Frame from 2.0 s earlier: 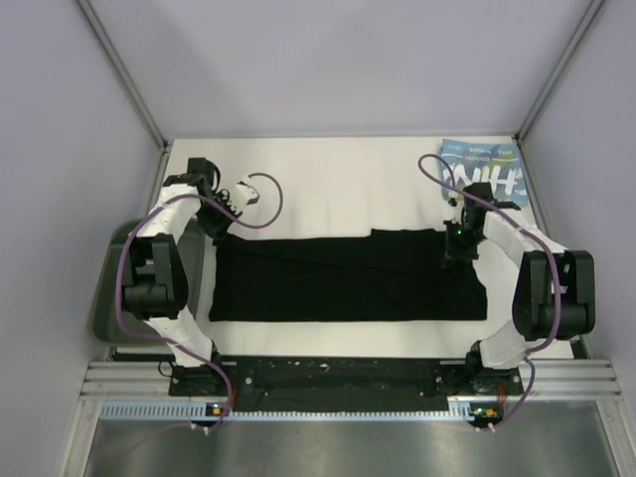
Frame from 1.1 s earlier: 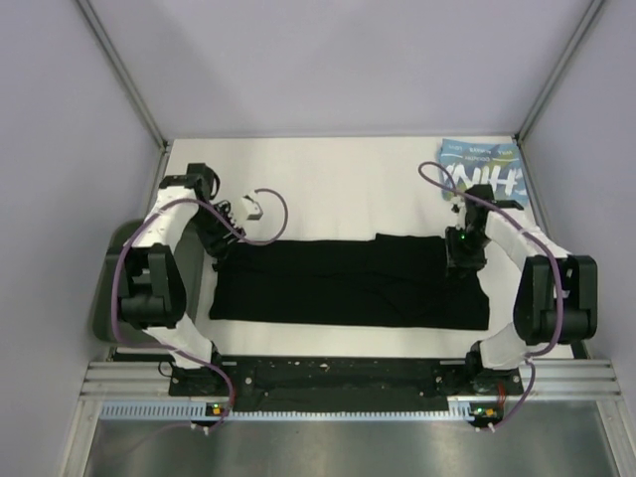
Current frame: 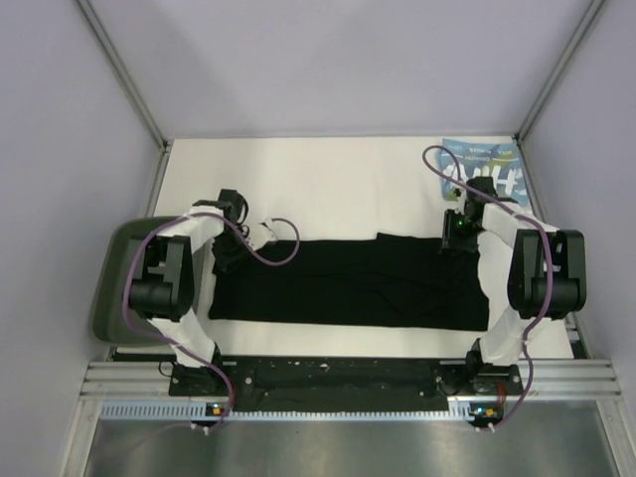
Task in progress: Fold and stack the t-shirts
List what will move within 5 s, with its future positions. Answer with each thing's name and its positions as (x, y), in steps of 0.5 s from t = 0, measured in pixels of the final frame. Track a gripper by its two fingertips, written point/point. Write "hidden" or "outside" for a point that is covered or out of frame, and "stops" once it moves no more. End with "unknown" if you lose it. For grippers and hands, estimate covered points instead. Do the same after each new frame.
robot's left gripper: (226, 269)/(228, 272) (288, 211)/(293, 219) (363, 244)/(369, 250) (369, 259)/(376, 265) (375, 267)/(375, 267) (376, 262)/(376, 262) (376, 264)/(376, 264) (376, 264)/(376, 264) (373, 268)/(373, 268) (366, 275)/(369, 279) (373, 255)/(377, 261)
robot's right gripper: (442, 252)/(452, 254) (439, 245)/(445, 246) (442, 248)/(446, 249) (441, 248)/(446, 249) (442, 250)/(443, 250) (443, 248)/(448, 249) (437, 258)/(447, 261) (441, 258)/(442, 258) (442, 264)/(443, 264) (445, 281)/(448, 282) (447, 254)/(456, 256)

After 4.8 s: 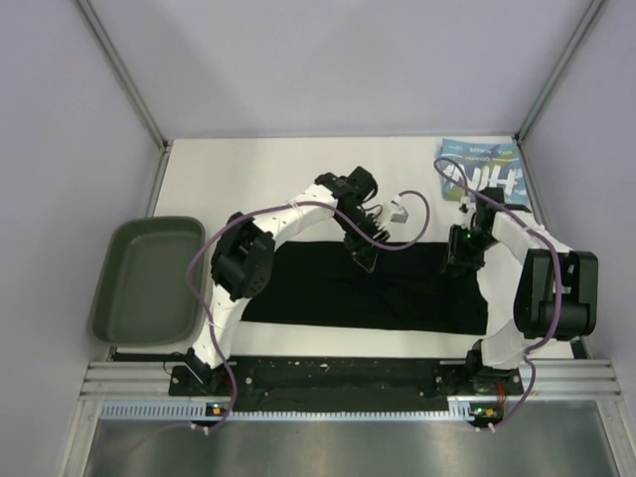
black t-shirt: (350, 285) (350, 285) (350, 285) (350, 285) (350, 285) (350, 285) (350, 285) (350, 285) (349, 285) (345, 280) (340, 272)
robot's left gripper: (368, 263)/(372, 272) (378, 251)/(384, 257) (383, 252)/(385, 253) (383, 251)/(383, 251) (381, 242)/(381, 242) (379, 242)/(379, 242) (365, 223)/(374, 234) (284, 207)/(294, 216) (230, 229)/(241, 238) (225, 246)/(226, 248) (224, 262)/(225, 262)
robot's right gripper: (444, 271)/(454, 274) (444, 254)/(453, 256) (441, 254)/(444, 255) (442, 251)/(443, 251) (442, 243)/(442, 243) (439, 247)/(440, 247) (451, 237)/(464, 241) (461, 246)/(473, 250) (464, 252)/(467, 253) (456, 241)/(457, 241) (427, 215)/(428, 215)

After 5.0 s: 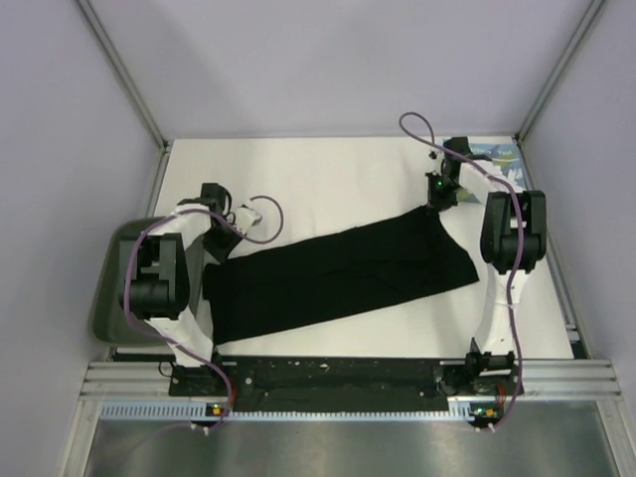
black t-shirt: (340, 272) (332, 268) (325, 263) (324, 260) (324, 260) (325, 260) (332, 255) (339, 250) (344, 246) stops
robot's left gripper: (224, 262)/(225, 262) (228, 284)/(228, 285) (242, 301)/(242, 301) (231, 297)/(233, 300) (219, 274)/(227, 281) (230, 280)/(243, 291) (229, 296)/(237, 303) (264, 315)/(267, 325) (263, 307)/(267, 322) (257, 277)/(264, 297) (283, 295)/(285, 317)
robot's right gripper: (426, 214)/(427, 214) (402, 189)/(403, 189) (381, 168)/(381, 169) (376, 145)/(390, 149) (431, 170)/(441, 174) (429, 204)/(439, 210) (421, 191)/(422, 192) (408, 161)/(409, 161) (405, 147)/(430, 158) (407, 143)/(438, 146) (364, 250)/(385, 228)

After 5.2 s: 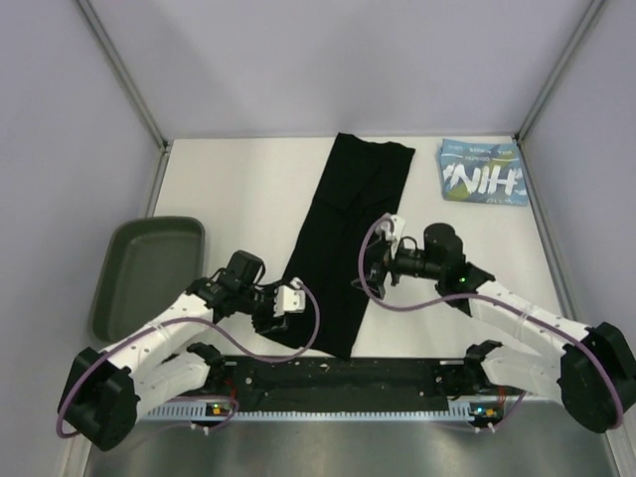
black t-shirt: (344, 246) (344, 246) (344, 246) (345, 245) (349, 236) (352, 220) (353, 214) (354, 210) stops
robot's left gripper: (287, 307)/(287, 329) (277, 318)/(267, 341) (276, 321)/(264, 344) (271, 331)/(271, 331) (282, 295)/(282, 295) (301, 244)/(301, 244) (312, 216)/(312, 216) (316, 209)/(316, 209) (317, 206)/(318, 208) (317, 153)/(326, 167) (312, 209)/(313, 228)
robot's right gripper: (352, 280)/(365, 249) (358, 358)/(345, 322) (355, 357)/(343, 333) (349, 355)/(348, 353) (353, 329)/(353, 327) (372, 263)/(372, 261) (382, 236)/(383, 236) (386, 224)/(387, 223) (388, 223)/(389, 221) (402, 189)/(413, 182) (377, 244)/(384, 220)

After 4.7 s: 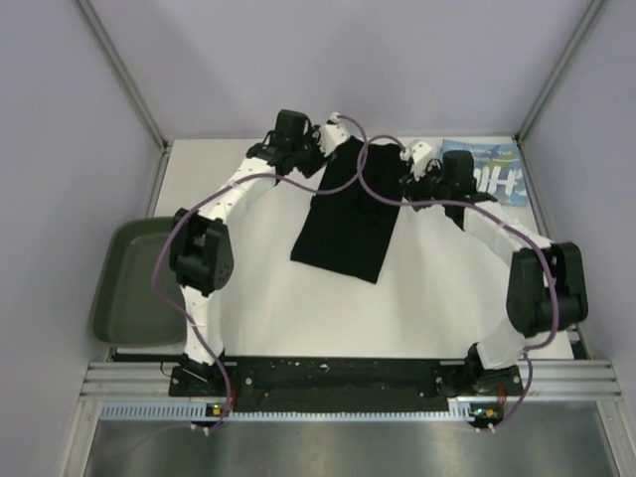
black t-shirt: (354, 209) (354, 209) (354, 209) (355, 209) (355, 216) (348, 232) (343, 247) (344, 243) (345, 237) (346, 233) (347, 231)
robot's left gripper: (316, 154)/(323, 166) (308, 240)/(304, 260) (307, 242)/(301, 260) (304, 255)/(304, 256) (300, 260)/(300, 260) (286, 281)/(286, 281) (294, 259)/(294, 259) (309, 212)/(309, 212) (314, 197)/(314, 197) (322, 191)/(322, 191) (320, 187)/(324, 192)
robot's right gripper: (404, 195)/(417, 183) (373, 280)/(374, 255) (376, 289)/(375, 268) (373, 278)/(373, 275) (376, 283)/(376, 282) (380, 300)/(380, 299) (389, 276)/(390, 274) (394, 238)/(394, 237) (396, 219)/(396, 218) (396, 213)/(397, 212) (396, 212)/(399, 209)

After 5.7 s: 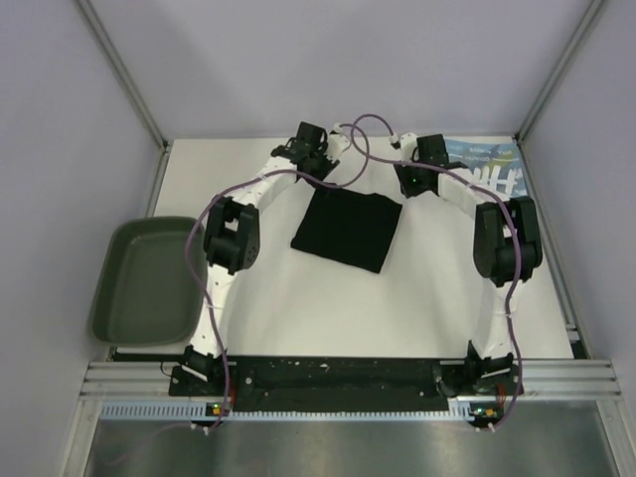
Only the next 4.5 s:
black t-shirt: (348, 228) (348, 228) (348, 228) (348, 228) (348, 228) (348, 228) (348, 228) (349, 226) (368, 219) (403, 202)
robot's left gripper: (314, 175)/(321, 182) (330, 188)/(330, 188) (325, 189)/(326, 190) (309, 169)/(313, 171) (304, 199)/(309, 202) (305, 234)/(310, 236) (306, 240)/(311, 241) (298, 235)/(318, 242) (277, 212)/(302, 220) (271, 209)/(297, 220)
robot's right gripper: (403, 191)/(409, 188) (387, 198)/(388, 198) (386, 215)/(387, 216) (393, 215)/(407, 218) (387, 232)/(401, 237) (381, 230)/(392, 238) (380, 233)/(382, 235) (383, 232)/(383, 233) (403, 214)/(404, 214) (432, 185)/(434, 184)

